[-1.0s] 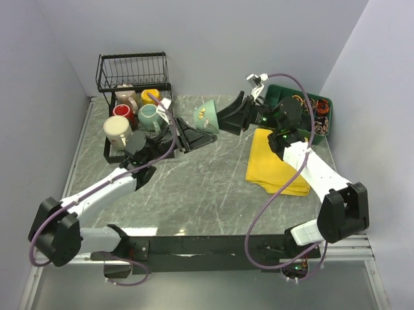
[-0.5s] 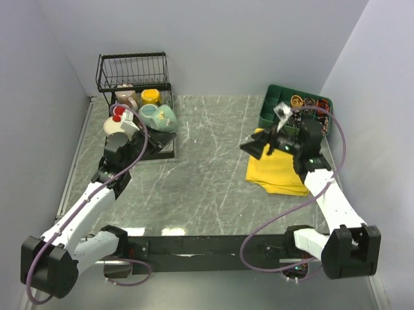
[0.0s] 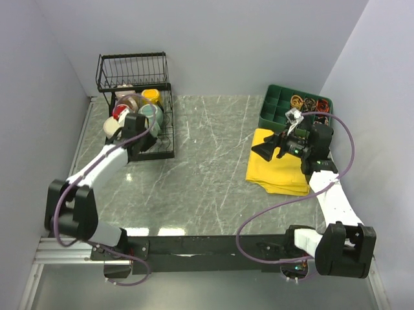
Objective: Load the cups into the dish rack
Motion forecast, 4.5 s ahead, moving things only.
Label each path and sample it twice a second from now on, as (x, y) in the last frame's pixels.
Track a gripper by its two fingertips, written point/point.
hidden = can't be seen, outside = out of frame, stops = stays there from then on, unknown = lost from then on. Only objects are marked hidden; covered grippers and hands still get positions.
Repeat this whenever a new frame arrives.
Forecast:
small green patterned mug: (151, 129) (145, 134) stops
robot's left gripper: (153, 141)/(155, 140) (150, 143)/(151, 142) (150, 148)/(155, 144) (146, 141)/(163, 129) (127, 138)/(147, 132) (108, 144)/(130, 139) (104, 148)/(126, 144) (101, 150)/(123, 145) (96, 152)/(118, 148) (92, 152)/(114, 148)
robot's right gripper: (252, 147)/(264, 139) (254, 146)/(266, 138) (256, 146)/(267, 138) (273, 147)/(287, 139) (290, 143)/(313, 139) (317, 134)/(345, 141) (318, 136)/(346, 145) (318, 138)/(346, 147) (318, 141)/(346, 149) (319, 143)/(347, 151)

